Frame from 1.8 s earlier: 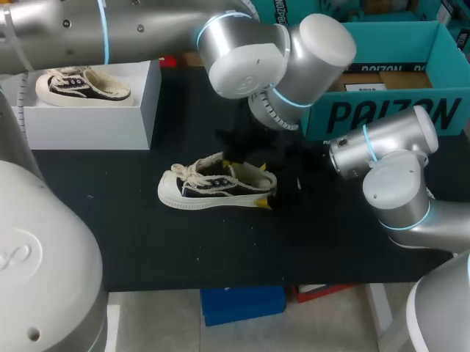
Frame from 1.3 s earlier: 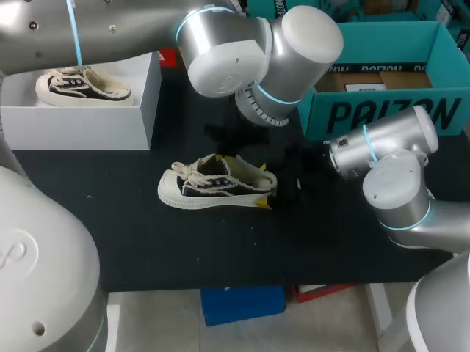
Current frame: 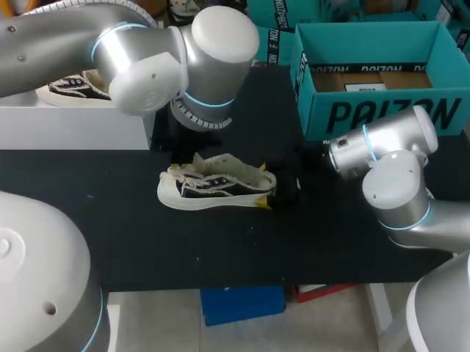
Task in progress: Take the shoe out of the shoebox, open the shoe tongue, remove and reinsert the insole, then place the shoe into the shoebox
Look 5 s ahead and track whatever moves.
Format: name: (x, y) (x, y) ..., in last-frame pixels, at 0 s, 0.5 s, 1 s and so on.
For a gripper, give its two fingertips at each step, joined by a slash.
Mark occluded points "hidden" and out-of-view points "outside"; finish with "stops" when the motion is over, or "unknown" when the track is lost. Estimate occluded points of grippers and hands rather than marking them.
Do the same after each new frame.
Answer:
robot's left gripper: (178, 162)/(179, 162) (169, 170)/(169, 170) (158, 170)/(180, 169) (162, 154)/(201, 157) (183, 129)/(217, 141) (213, 129)/(236, 151) (224, 130)/(229, 155) (228, 135)/(230, 145) (229, 140)/(229, 140) (224, 140)/(224, 140) (223, 140)/(223, 140)

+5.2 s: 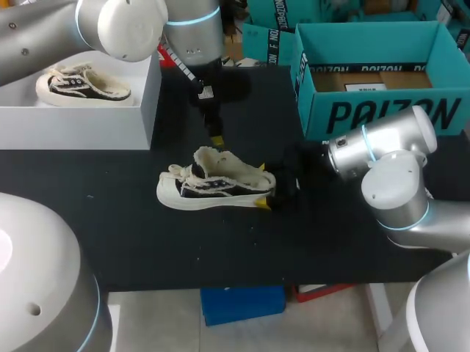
robot's left gripper: (223, 140)/(223, 140) (224, 149)/(224, 149) (228, 163)/(228, 163) (233, 176)/(233, 176) (232, 184)/(232, 184) (232, 190)/(232, 190) (233, 195)/(233, 195) (233, 194)/(233, 196) (229, 191)/(230, 197) (222, 192)/(223, 200) (215, 190)/(216, 199)

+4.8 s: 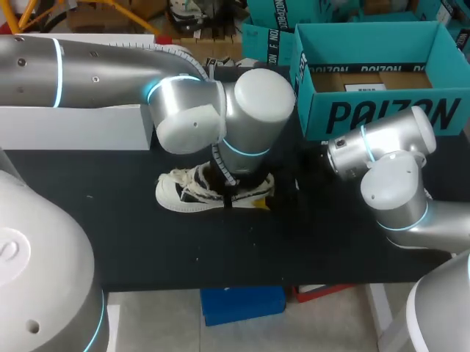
robot's left gripper: (217, 191)/(218, 199) (213, 185)/(215, 194) (212, 183)/(213, 190) (215, 188)/(216, 190) (218, 187)/(218, 189) (224, 183)/(224, 185) (224, 184)/(224, 186) (234, 173)/(232, 190) (256, 161)/(247, 193) (266, 166)/(260, 188) (263, 174)/(262, 180)

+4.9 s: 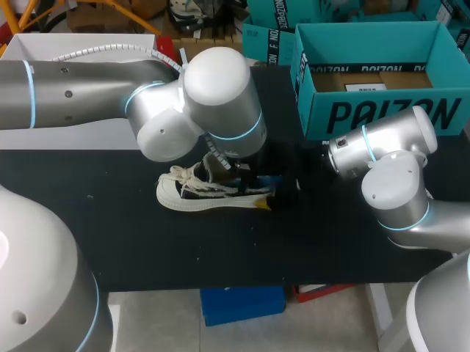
blue insole: (228, 184) (228, 180) (236, 166) (249, 142) (254, 138) (255, 143) (251, 143) (241, 145) (232, 145) (229, 146) (228, 147)
robot's left gripper: (265, 171)/(262, 181) (262, 173)/(262, 175) (262, 152)/(262, 154) (273, 117)/(273, 119) (263, 110)/(262, 113) (260, 114)/(259, 116) (249, 109)/(248, 110) (237, 104)/(236, 105) (226, 102)/(225, 103) (221, 104)/(221, 105) (221, 104)/(220, 105)

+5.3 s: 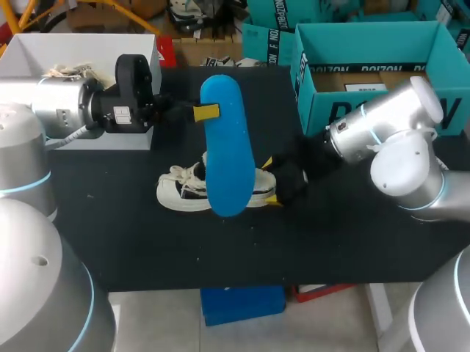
robot's right gripper: (268, 201)/(265, 173) (270, 191)/(266, 164) (269, 184)/(265, 157) (262, 183)/(257, 156) (256, 184)/(251, 156) (254, 183)/(248, 156) (259, 184)/(254, 156) (263, 185)/(259, 155) (269, 190)/(266, 160) (271, 196)/(269, 166) (275, 200)/(273, 172)

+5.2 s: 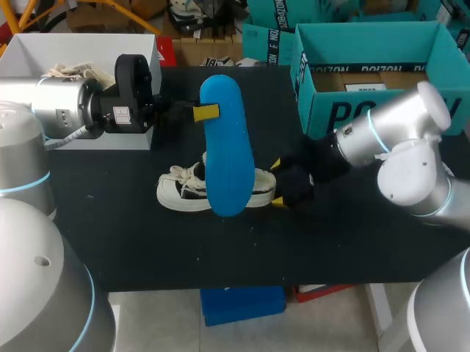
black and white canvas shoe: (216, 186) (216, 186) (216, 186) (216, 186) (216, 186) (216, 186) (216, 185) (217, 183) (218, 180) (231, 161) (241, 152)
robot's right gripper: (275, 202)/(273, 174) (275, 200)/(272, 171) (271, 187)/(266, 159) (255, 177)/(251, 150) (237, 177)/(232, 151) (230, 183)/(226, 158) (229, 179)/(227, 165) (228, 172)/(228, 172) (229, 170)/(229, 170) (243, 148)/(243, 148) (254, 140)/(254, 140)

